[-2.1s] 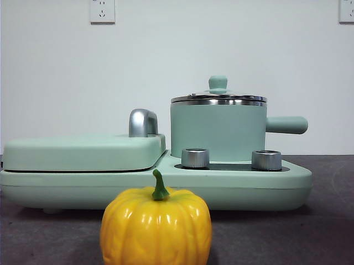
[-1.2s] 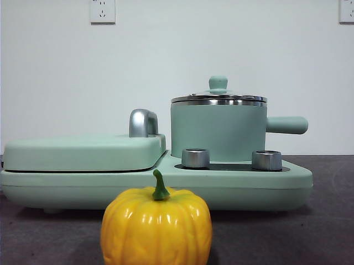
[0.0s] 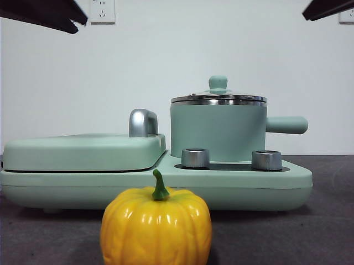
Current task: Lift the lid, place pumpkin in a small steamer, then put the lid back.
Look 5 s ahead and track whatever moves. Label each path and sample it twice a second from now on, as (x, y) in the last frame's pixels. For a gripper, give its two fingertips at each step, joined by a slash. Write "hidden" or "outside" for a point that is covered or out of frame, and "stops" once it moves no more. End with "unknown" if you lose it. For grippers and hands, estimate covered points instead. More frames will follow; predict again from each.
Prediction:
left gripper: (86, 22)/(76, 31) (98, 10)/(82, 24) (118, 5)/(102, 17) (166, 23)/(148, 34) (204, 39)/(185, 50) (230, 63)/(210, 72) (229, 80)/(208, 86) (230, 81)/(208, 87) (231, 83)/(208, 89) (230, 84)/(210, 89) (229, 84)/(213, 88)
right gripper: (304, 16)/(311, 19) (296, 13)/(309, 16) (293, 6)/(310, 16) (291, 1)/(309, 13) stops

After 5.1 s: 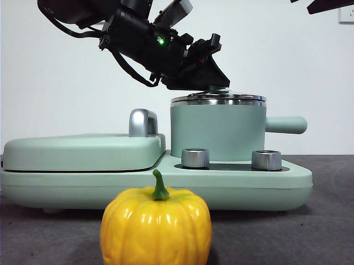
glass lid with green knob: (218, 94) (197, 68) (168, 34) (113, 28) (61, 43) (21, 35) (12, 30) stops
yellow toy pumpkin: (156, 227) (156, 227) (156, 227) (156, 227) (156, 227) (156, 227) (156, 227) (156, 227) (156, 228) (152, 228) (143, 146)
left gripper: (228, 84)/(213, 88) (207, 53)/(194, 58) (178, 11)/(169, 18) (126, 7)/(117, 14) (78, 23)/(66, 30) (39, 10)/(27, 20) (29, 4)/(18, 13) stops
right gripper: (291, 0)/(309, 12) (291, 0)/(309, 12) (291, 0)/(309, 12) (281, 0)/(298, 12) (259, 7)/(274, 22) (219, 33)/(230, 50) (186, 110)/(202, 112) (160, 194)/(184, 177) (150, 239)/(176, 212) (155, 260)/(175, 233) (142, 160)/(172, 155)

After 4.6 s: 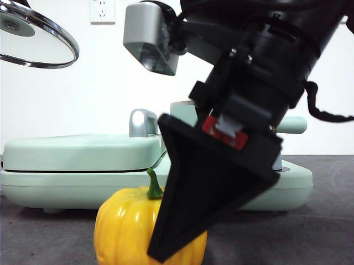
glass lid with green knob: (11, 31) (13, 29) (15, 27) (19, 27) (20, 31) stops
yellow toy pumpkin: (150, 227) (140, 123) (144, 36) (195, 27) (217, 58) (210, 86) (211, 101) hidden hidden hidden hidden
left gripper: (28, 6)/(17, 15) (30, 4)/(19, 13) (33, 2)/(21, 11) (37, 3)/(25, 12) (39, 8)/(27, 16) stops
right gripper: (155, 257)/(174, 232) (138, 132)/(171, 132) (136, 28)/(179, 48) (185, 17)/(222, 33) (207, 54)/(242, 63) (199, 83)/(234, 88) (200, 101)/(233, 102) (203, 118)/(234, 117) (204, 128)/(234, 128) (201, 136)/(230, 137) (194, 135)/(231, 139)

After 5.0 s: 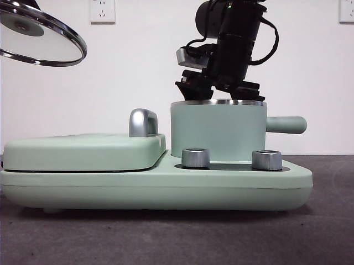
glass lid with green knob: (20, 31) (20, 31) (21, 31) (45, 31) (96, 37) (152, 50) (191, 60) (210, 76) (218, 87) (218, 87) (218, 90)
left gripper: (39, 8)/(27, 16) (39, 8)/(27, 16) (40, 7)/(27, 16) (61, 7)/(49, 15) (111, 15)/(98, 23) (166, 31)/(152, 37) (202, 44)/(188, 49) (220, 62)/(206, 67) (228, 75)/(214, 78) (229, 75)/(214, 78) (229, 79)/(215, 81)
right gripper: (194, 135)/(231, 139) (205, 68)/(244, 75) (239, 35)/(279, 46) (267, 8)/(307, 16) outside outside outside outside outside outside outside

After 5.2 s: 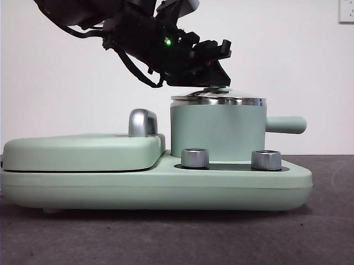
left gripper: (230, 83)/(215, 85) (229, 84)/(214, 86) (230, 85)/(215, 88) (229, 82)/(213, 85) (229, 68)/(209, 73) (209, 42)/(189, 52) (160, 32)/(139, 46) (99, 36)/(76, 50) (37, 23)/(9, 41) (4, 23)/(1, 35) outside
right gripper: outside outside outside outside outside outside outside (334, 14)/(353, 29) (300, 28)/(341, 42) (316, 36)/(332, 42) (319, 37)/(325, 39)

